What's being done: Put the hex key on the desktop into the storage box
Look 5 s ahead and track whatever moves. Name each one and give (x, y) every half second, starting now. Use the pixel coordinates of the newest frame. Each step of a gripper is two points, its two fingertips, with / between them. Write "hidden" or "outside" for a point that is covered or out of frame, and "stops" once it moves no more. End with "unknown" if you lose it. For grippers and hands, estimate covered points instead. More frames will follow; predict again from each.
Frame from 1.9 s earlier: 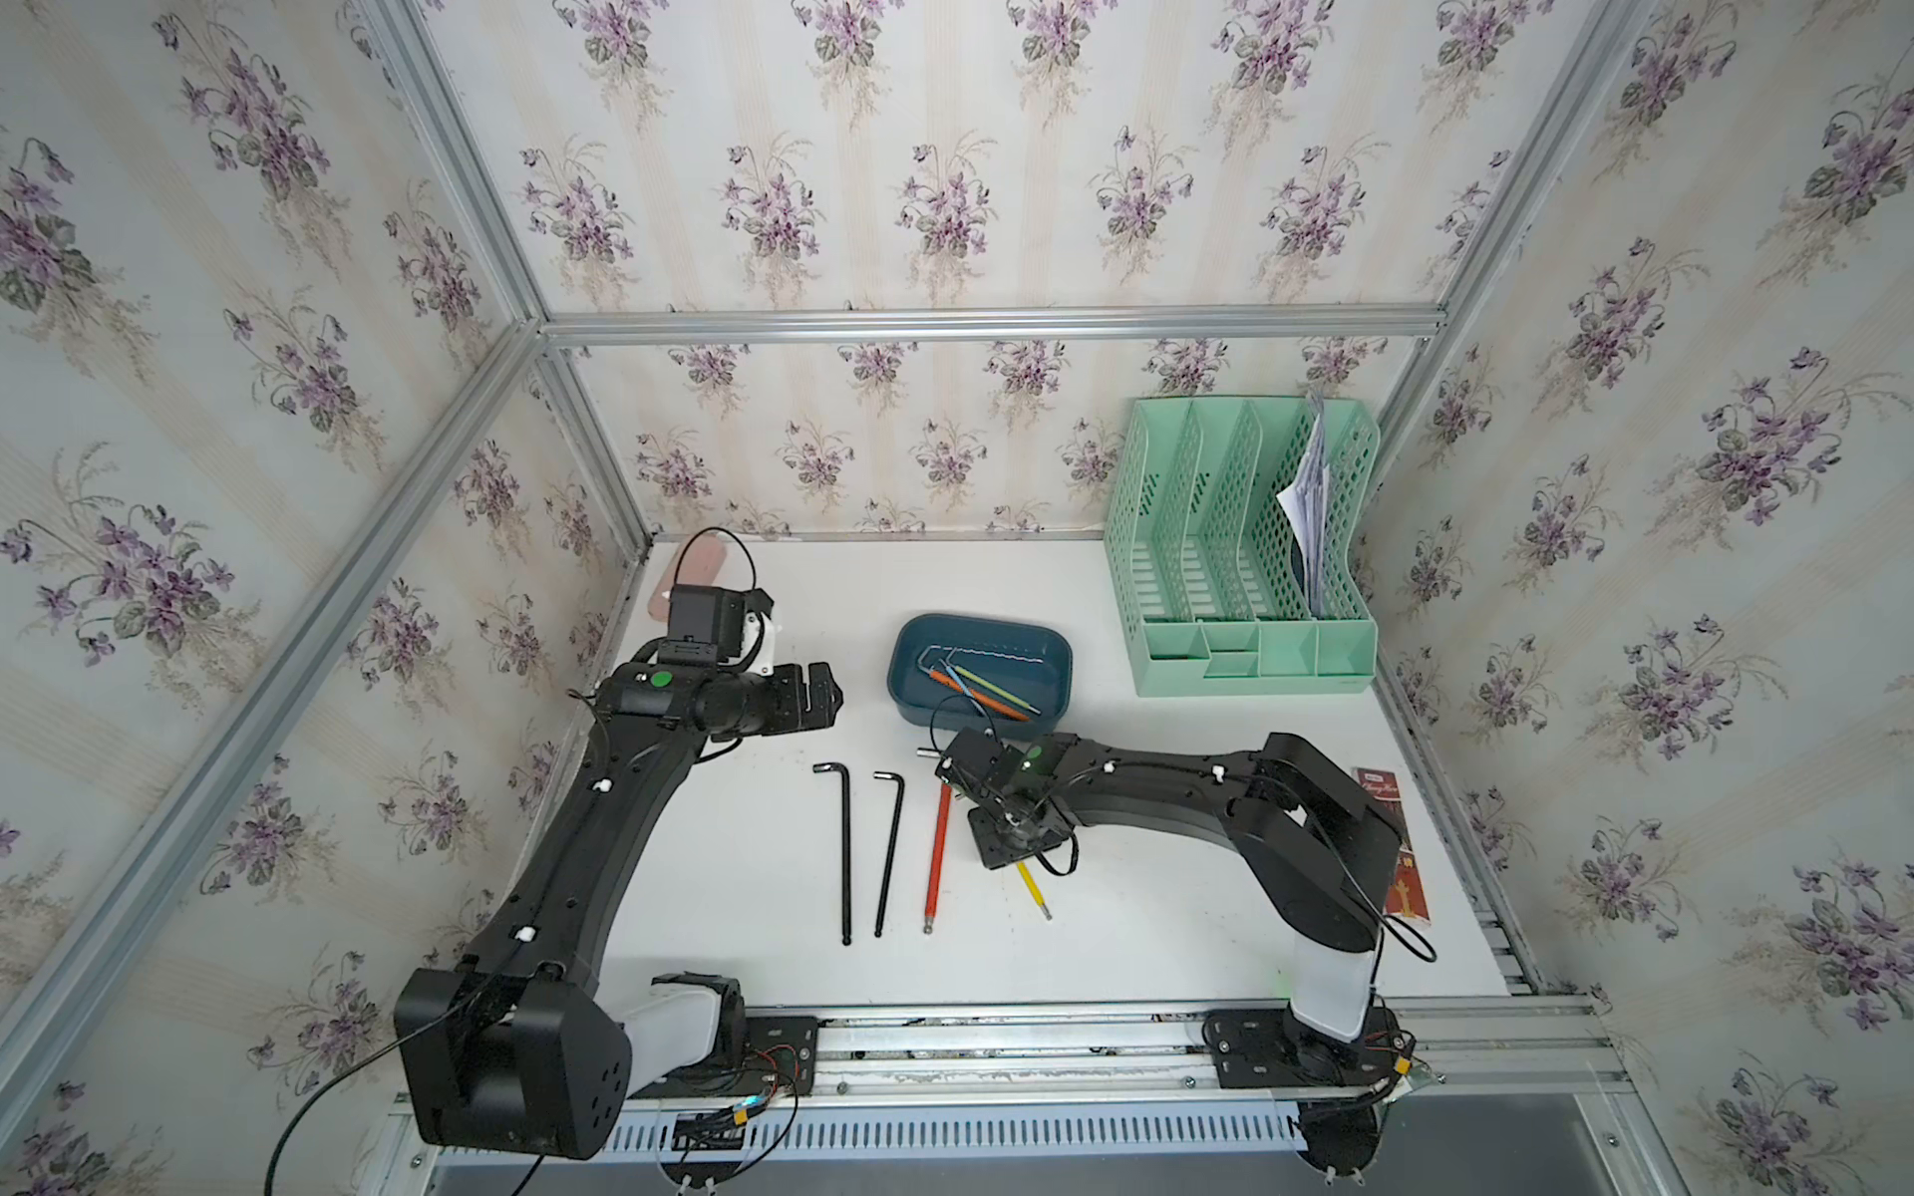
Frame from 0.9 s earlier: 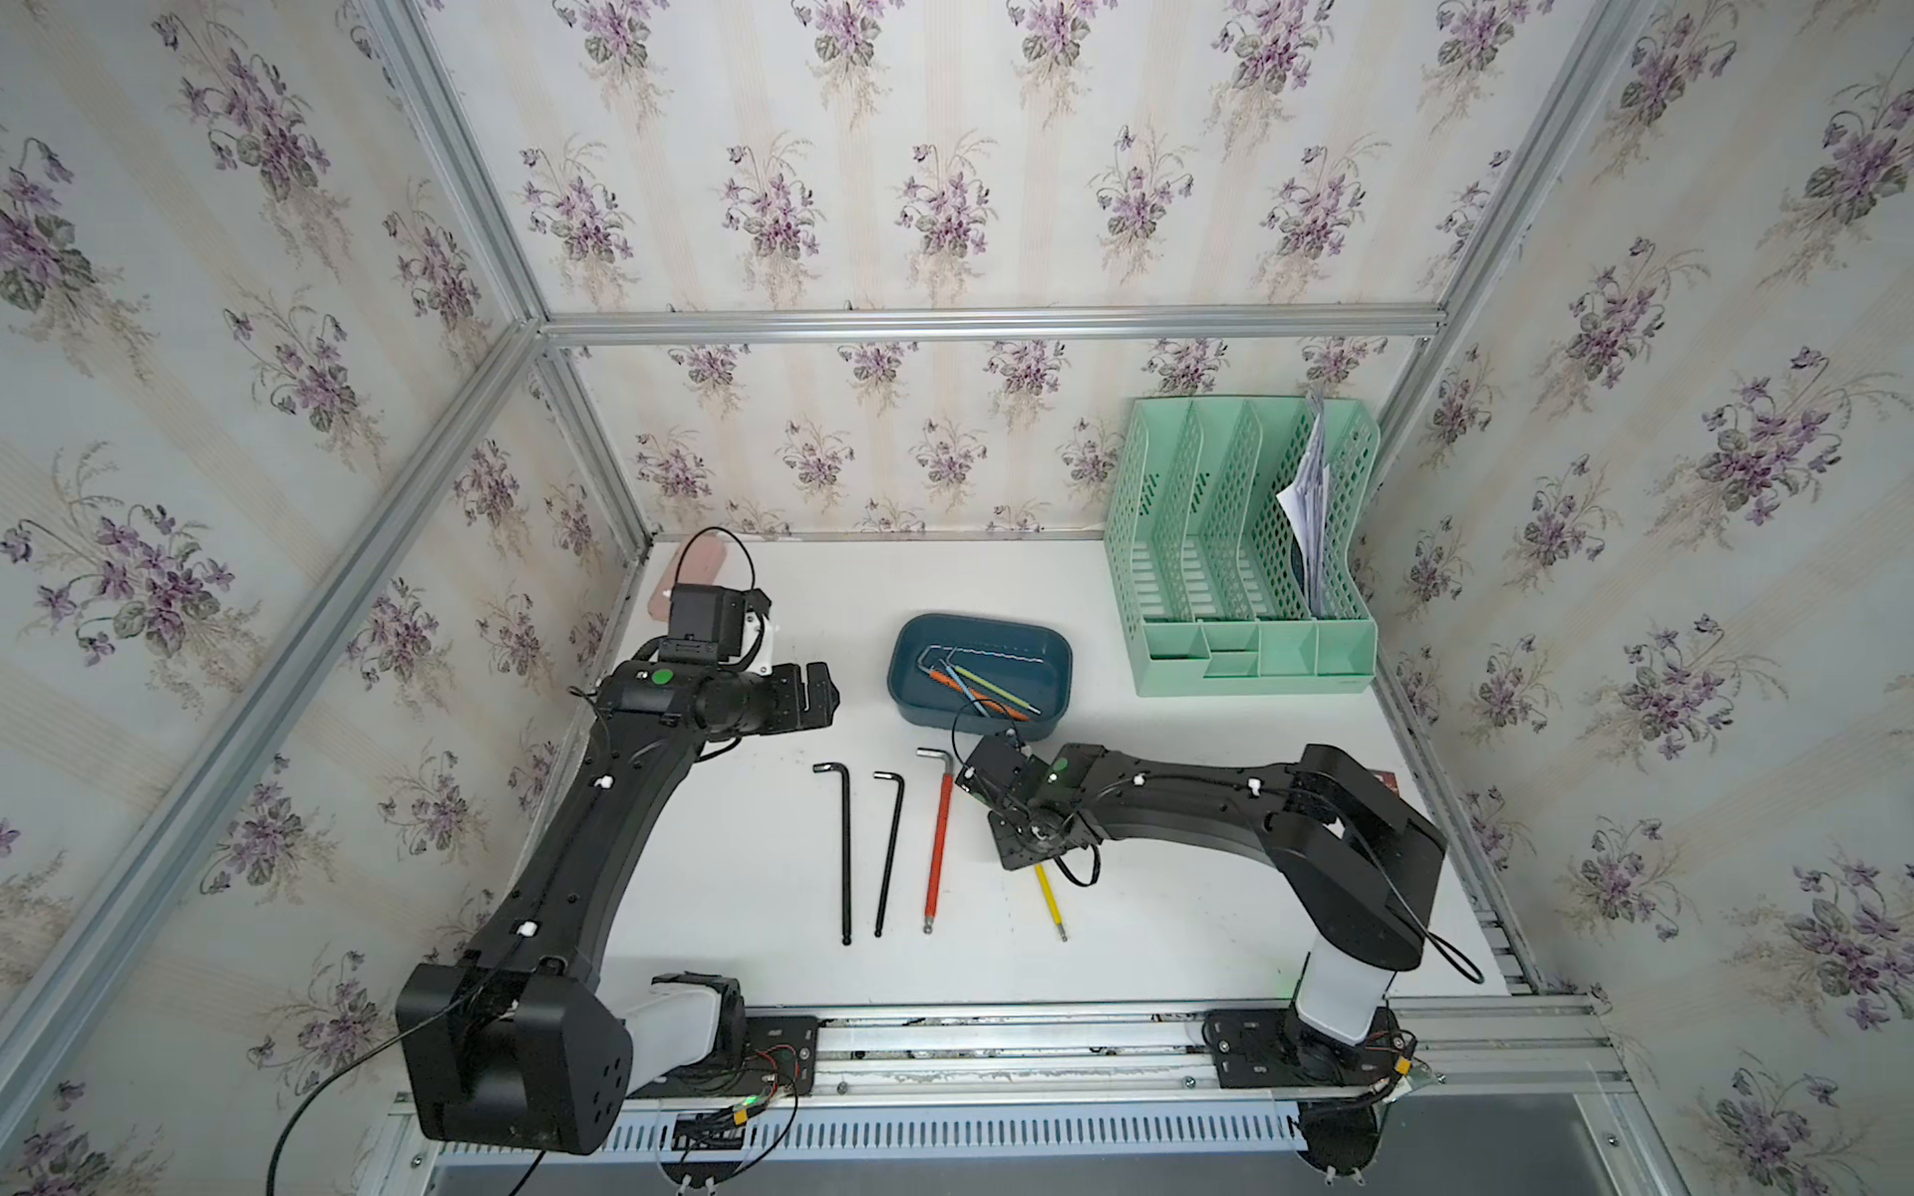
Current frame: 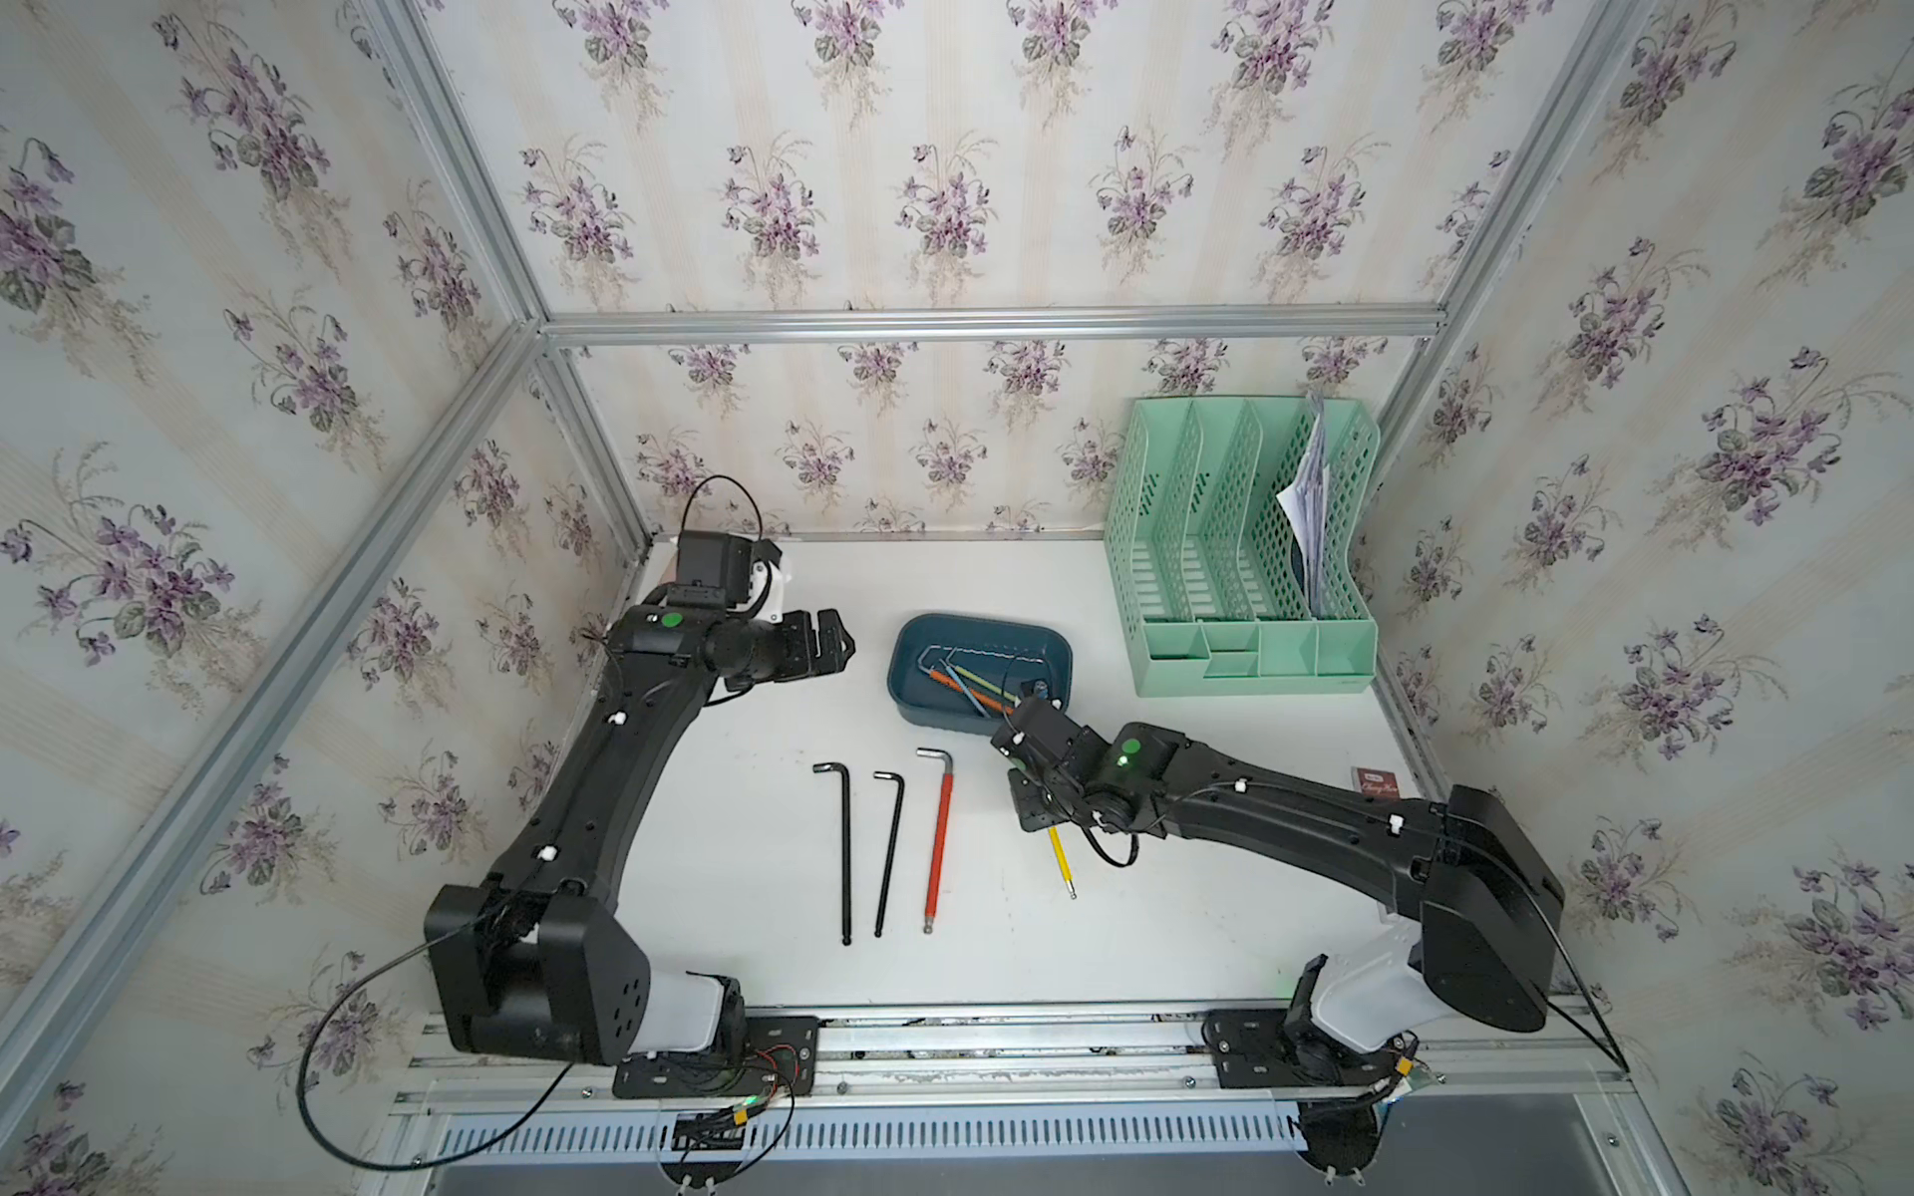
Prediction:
yellow hex key: (1053, 822) (1050, 795) (1022, 739) (993, 688) (983, 664) (991, 667) (991, 680) stops
robot's right gripper: (1034, 787)/(1038, 785) (1035, 757)/(1040, 756) (1005, 712)/(1009, 711) (981, 660)/(985, 659) (965, 640)/(969, 638) (968, 634)/(972, 632) (971, 656)/(975, 654) (968, 678)/(986, 667) (985, 693)/(1011, 684) (986, 757)/(1015, 749) (999, 779)/(1028, 773)

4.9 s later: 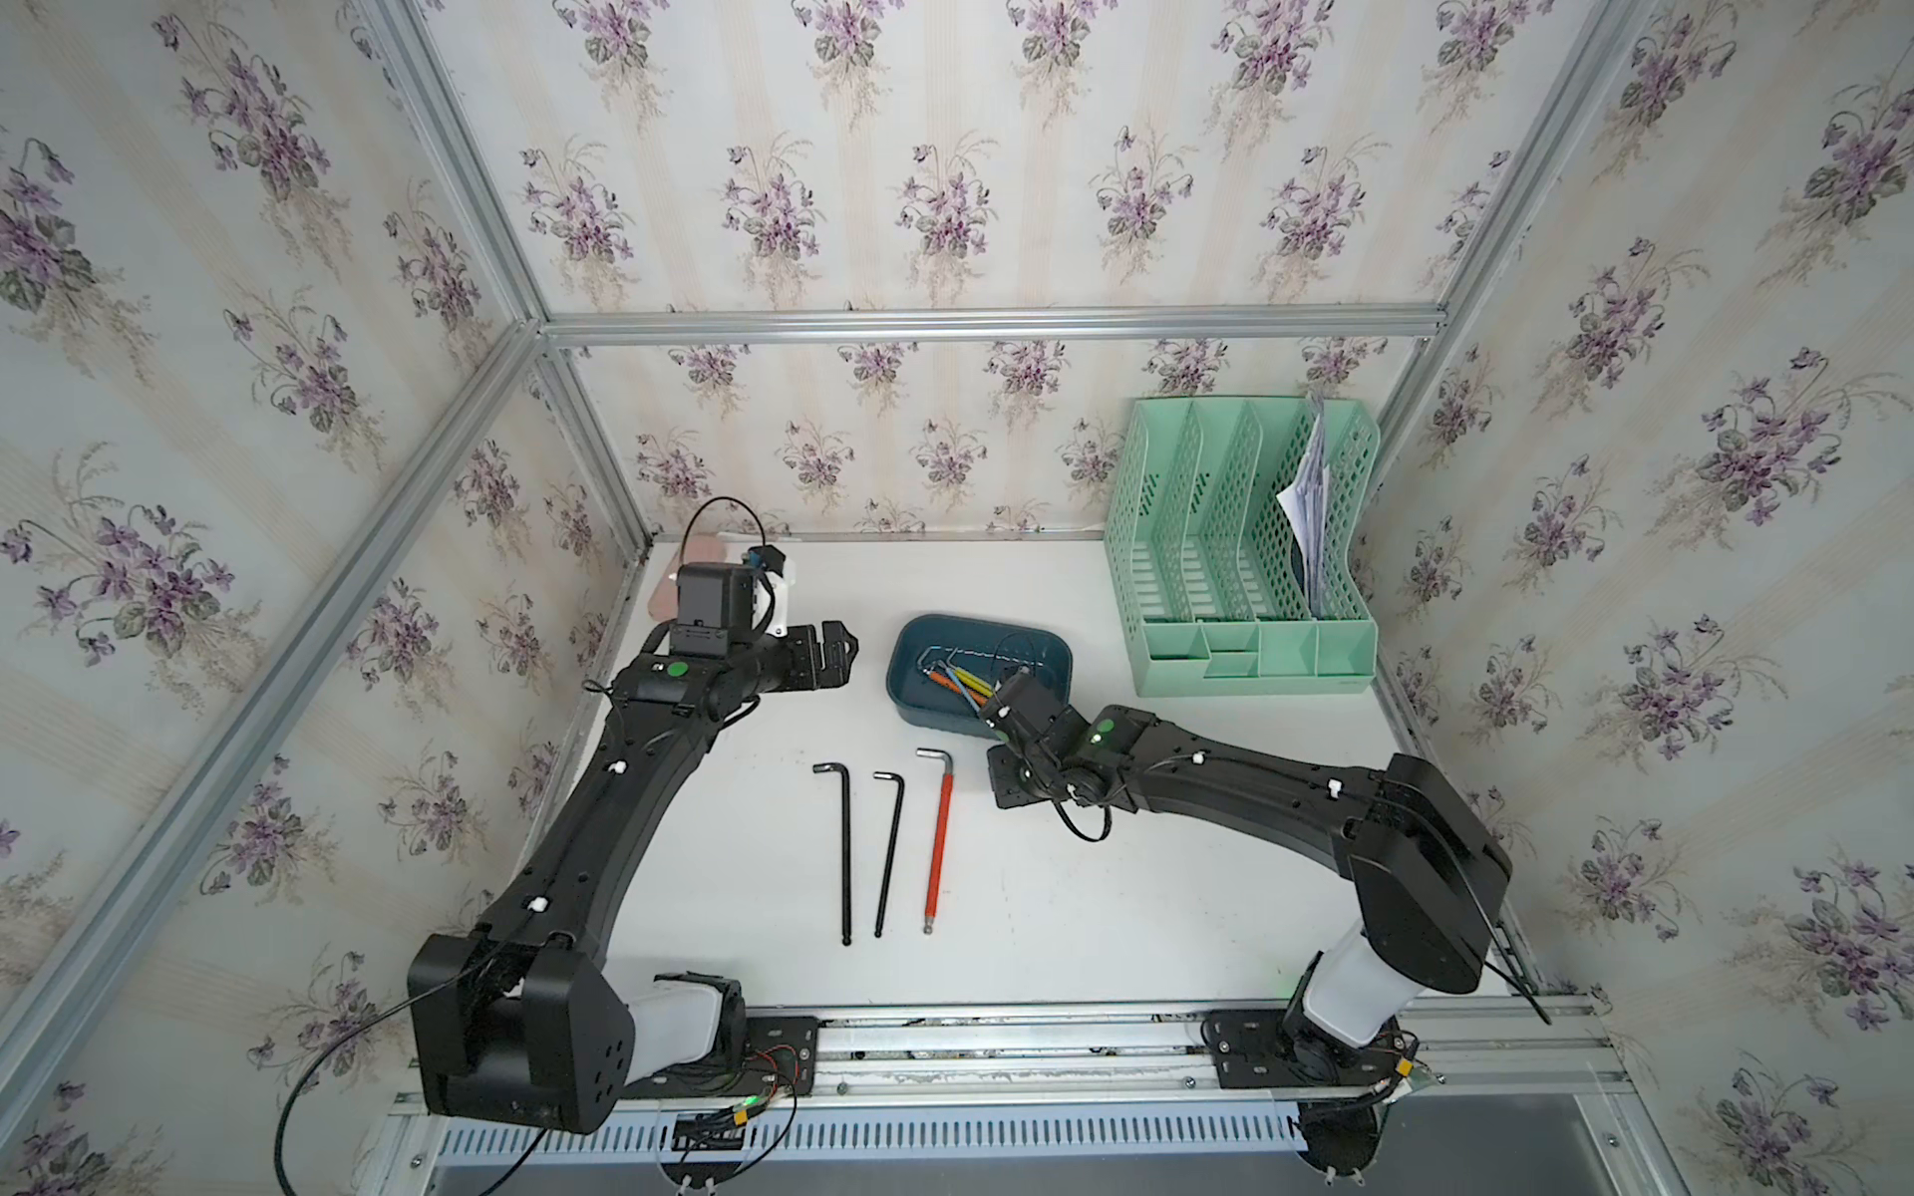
red hex key: (939, 834) (939, 834) (939, 834) (939, 834) (939, 834) (944, 836) (972, 844) (999, 852) (1006, 854) stops
robot's right gripper: (995, 776)/(1023, 769) (984, 785)/(1012, 780) (986, 797)/(1013, 791) (963, 783)/(990, 775) (958, 797)/(986, 789) (940, 810)/(968, 804) (936, 833)/(963, 827) (979, 842)/(1010, 835) (973, 849)/(1002, 841) (988, 836)/(994, 835) (1007, 836)/(1016, 833)

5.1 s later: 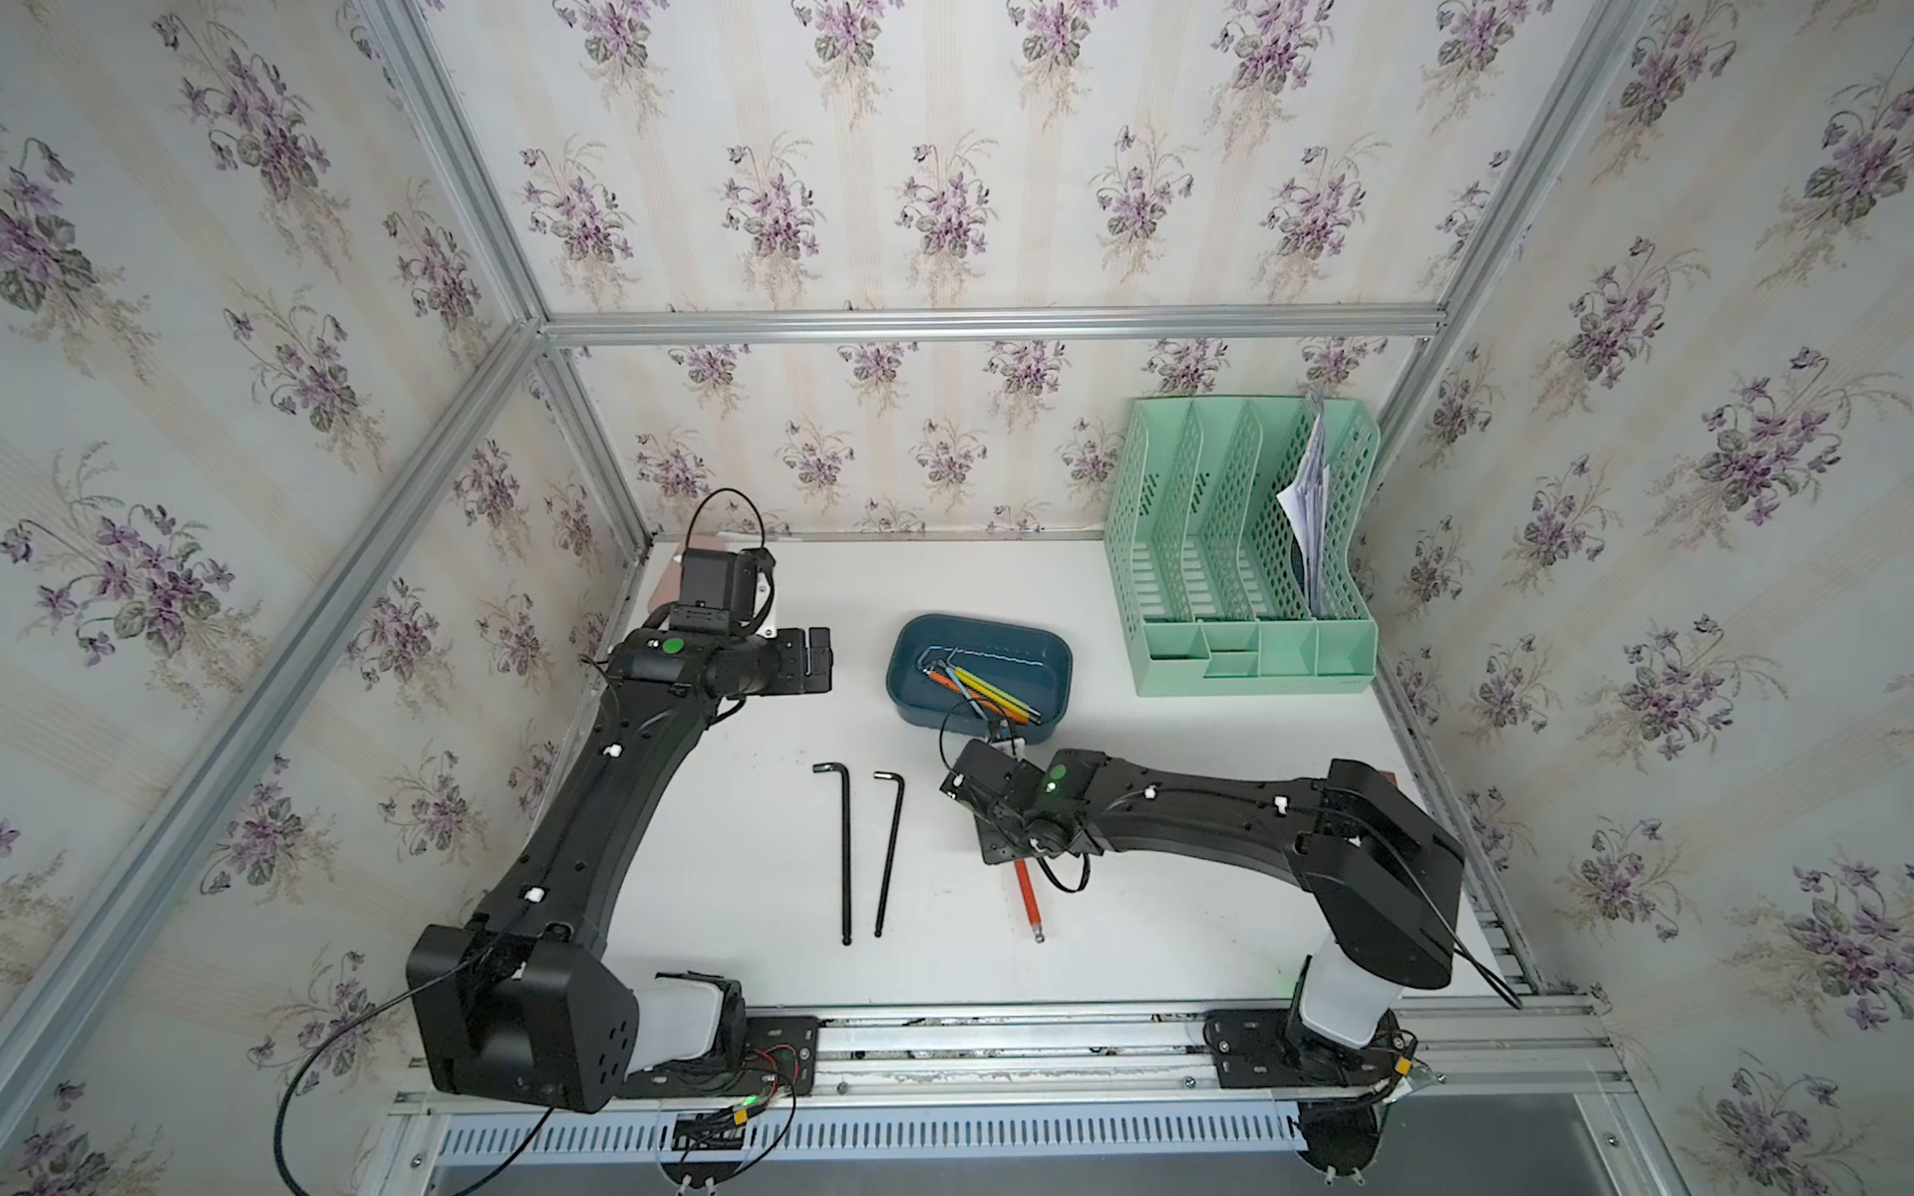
red hex key: (1017, 852) (1017, 816) (1023, 804) (1023, 764) (1025, 728) (1036, 706) (1035, 682) (1020, 667) (1000, 657) (996, 667) (994, 684)
robot's left gripper: (757, 663)/(832, 657) (752, 665)/(828, 660) (759, 619)/(834, 611) (767, 633)/(841, 625) stops
robot's right gripper: (1005, 827)/(1014, 825) (1002, 788)/(1011, 786) (1005, 773)/(1014, 770) (1005, 745)/(1013, 742) (1007, 705)/(1015, 702) (1021, 688)/(1029, 685) (1022, 665)/(1030, 661) (991, 649)/(998, 644) (976, 637)/(981, 632) (978, 660)/(984, 656) (980, 656)/(992, 647)

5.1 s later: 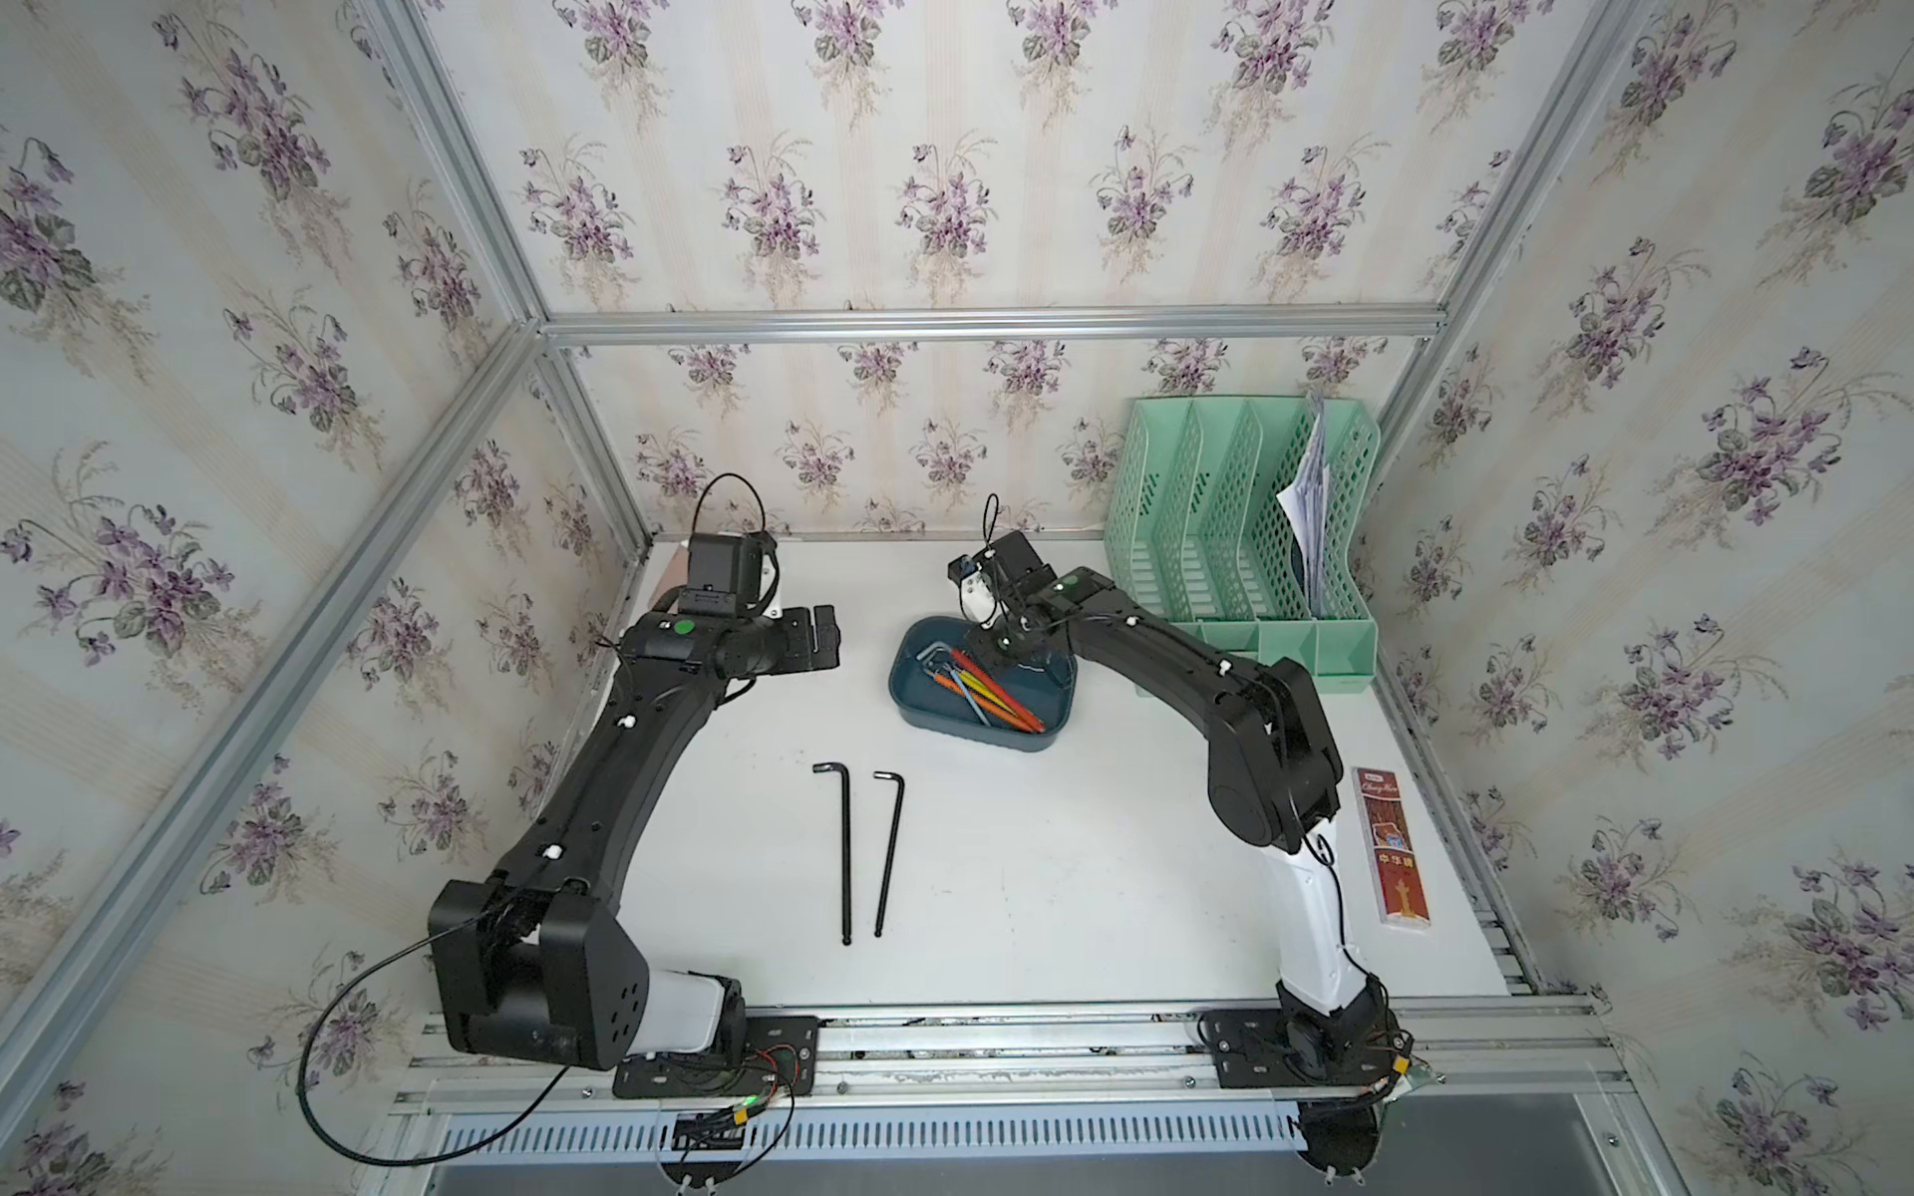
thin black hex key: (888, 846) (888, 846) (888, 846) (888, 846) (888, 846) (902, 849) (957, 858) (957, 858) (954, 858) (969, 859) (990, 861)
robot's right gripper: (976, 656)/(992, 644) (982, 641)/(1004, 630) (966, 706)/(990, 700) (926, 758)/(949, 752) (891, 803)/(918, 795) (880, 833)/(909, 825) (960, 835)/(990, 828) (947, 845)/(974, 840) (957, 833)/(978, 828) (961, 823)/(964, 823) (972, 822)/(977, 820)

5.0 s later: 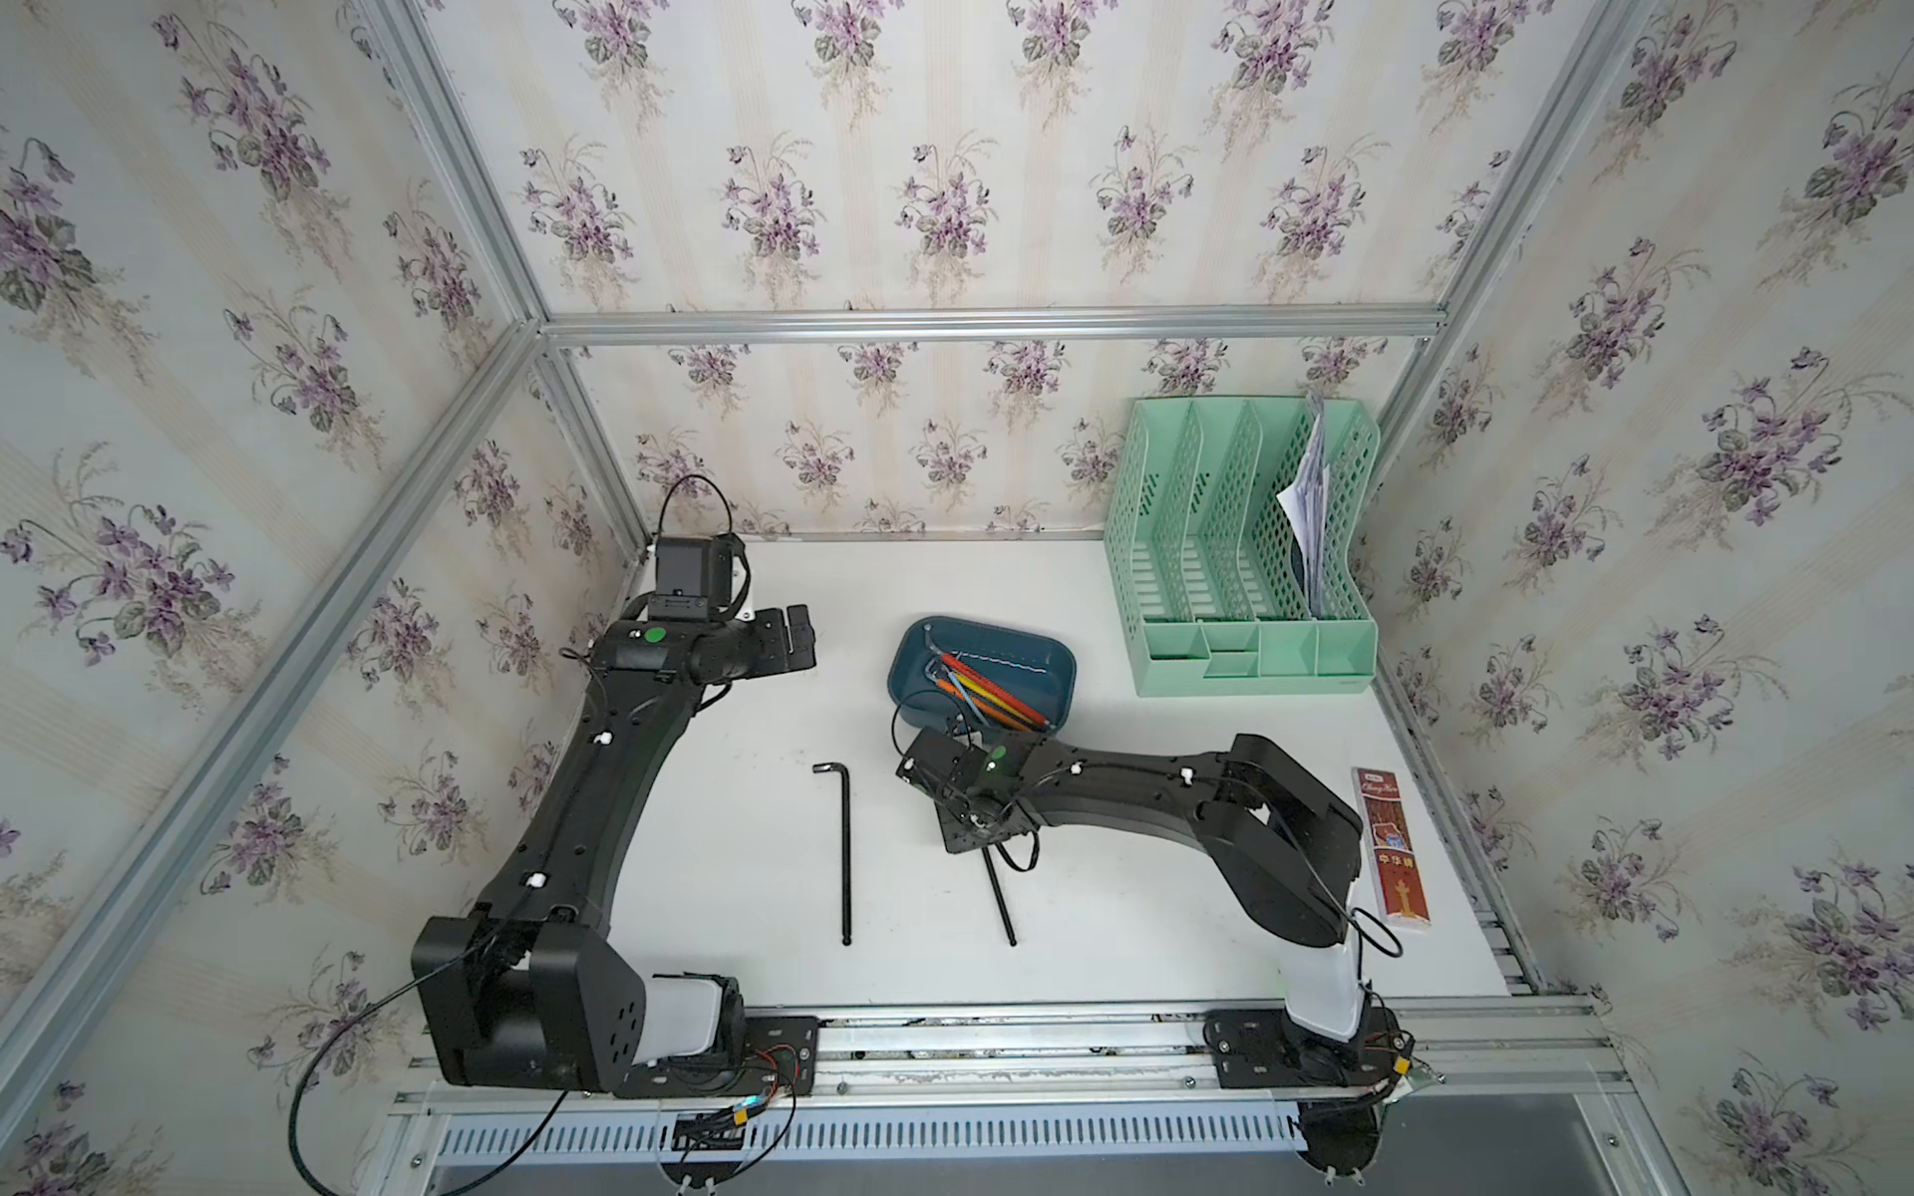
thin black hex key: (990, 861) (995, 766) (994, 676) (991, 658) (990, 667) (984, 685) stops
thick black hex key: (843, 846) (843, 846) (843, 846) (843, 846) (843, 846) (843, 846) (843, 846) (843, 847) (840, 852) (867, 852) (939, 840)
robot's left gripper: (739, 649)/(813, 634) (734, 650)/(808, 634) (731, 651)/(806, 635) (733, 653)/(808, 638) (736, 655)/(810, 639) (737, 642)/(810, 626) (707, 665)/(773, 633) stops
robot's right gripper: (972, 822)/(977, 820) (974, 727)/(980, 725) (978, 637)/(983, 636) (970, 632)/(973, 630) (970, 651)/(975, 648) (963, 628)/(991, 615) (867, 788)/(901, 777) (852, 844)/(887, 832) (835, 835)/(871, 824) (862, 842)/(897, 831) (920, 837)/(954, 826)

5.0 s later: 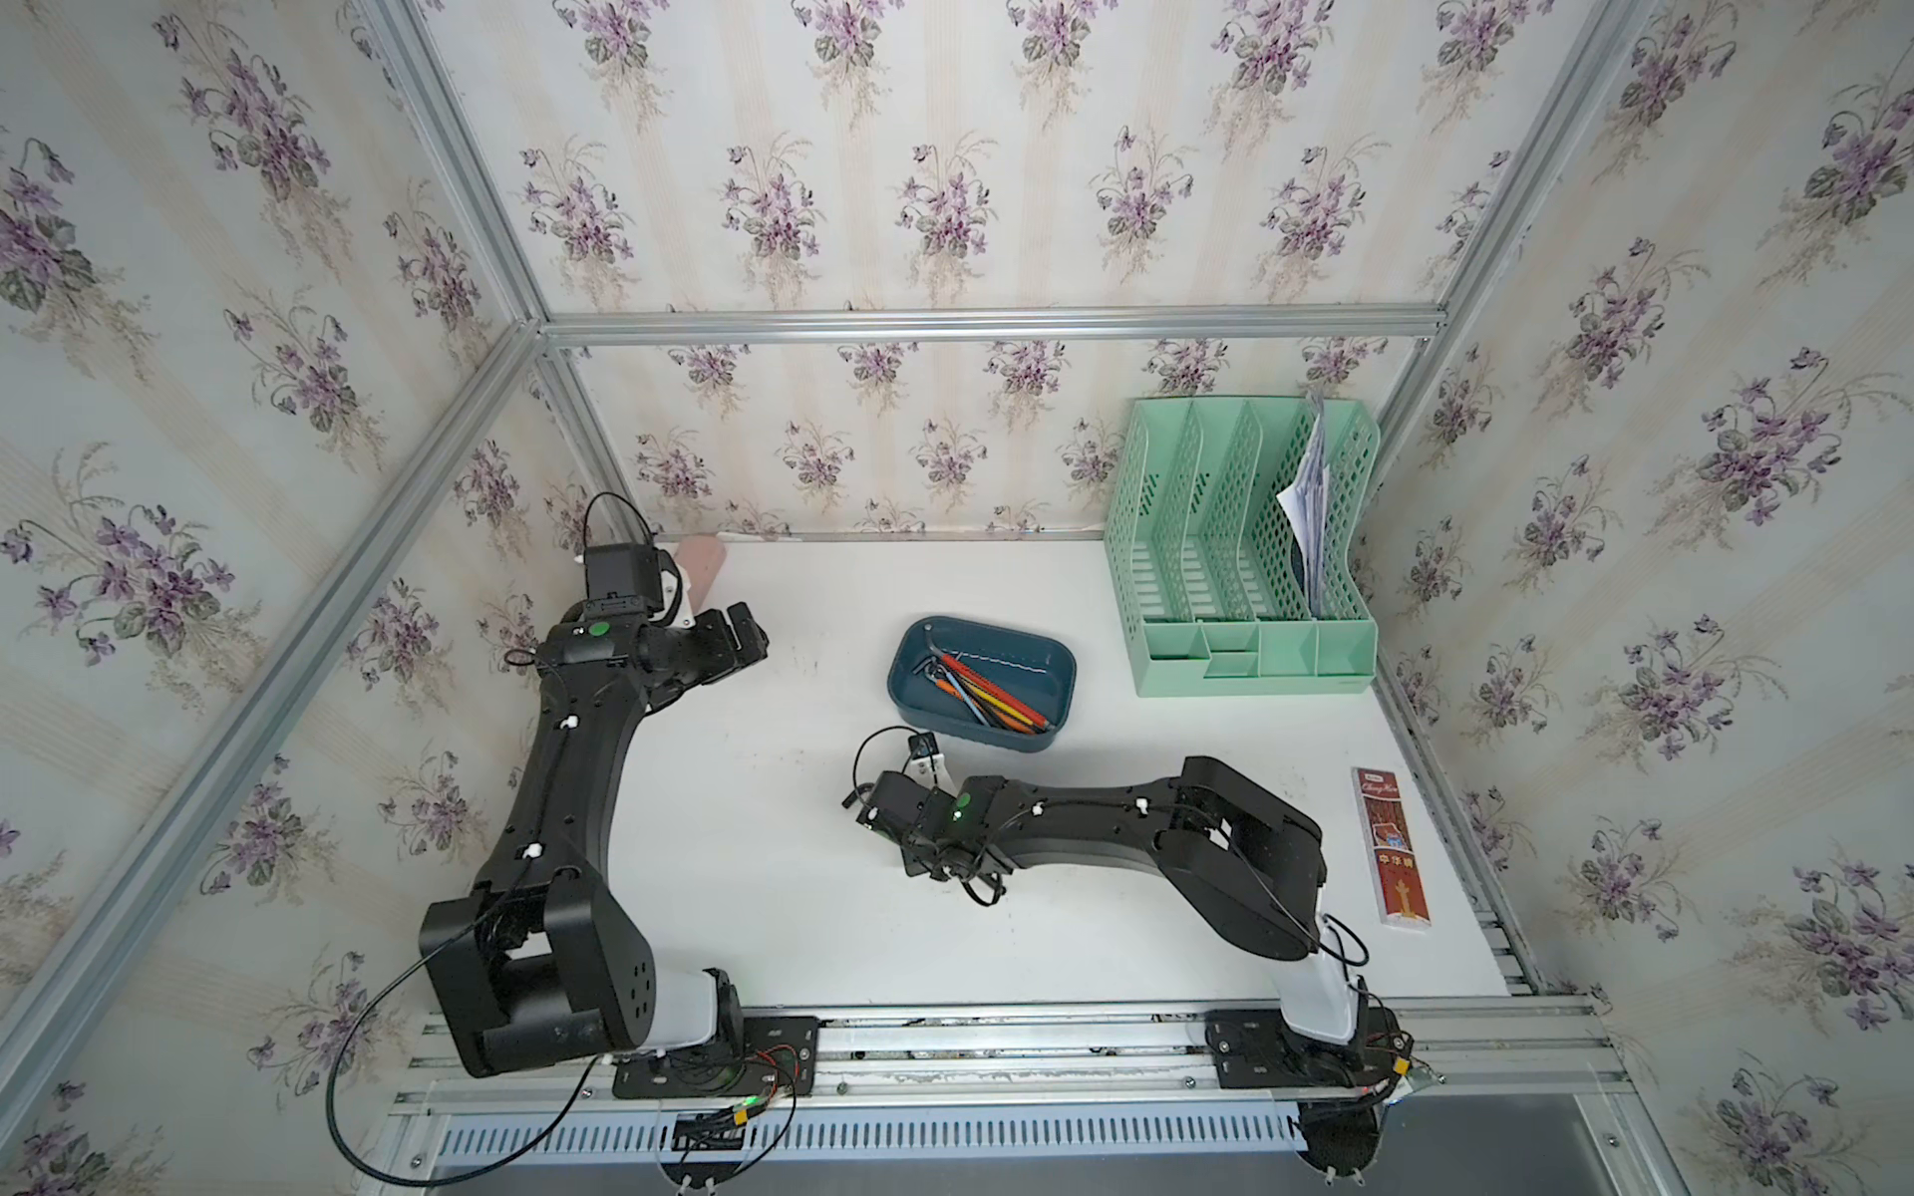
thick black hex key: (939, 840) (925, 837) (935, 798) (963, 729) (983, 671) (990, 673) (983, 680) stops
robot's left gripper: (700, 672)/(765, 637) (702, 672)/(767, 637) (702, 671)/(767, 636) (705, 675)/(769, 640) (706, 675)/(769, 640) (707, 681)/(770, 646) (699, 679)/(769, 653) (671, 742)/(747, 718) (658, 737)/(732, 709) (680, 719)/(754, 700) (718, 705)/(790, 701)
robot's right gripper: (920, 837)/(954, 826) (908, 823)/(926, 817) (917, 810)/(923, 808) (938, 706)/(944, 704) (962, 633)/(968, 631) (962, 649)/(967, 646) (991, 630)/(1027, 610) (1156, 679)/(1222, 673) (1261, 689)/(1325, 709) (1239, 669)/(1305, 685) (1236, 670)/(1312, 687)

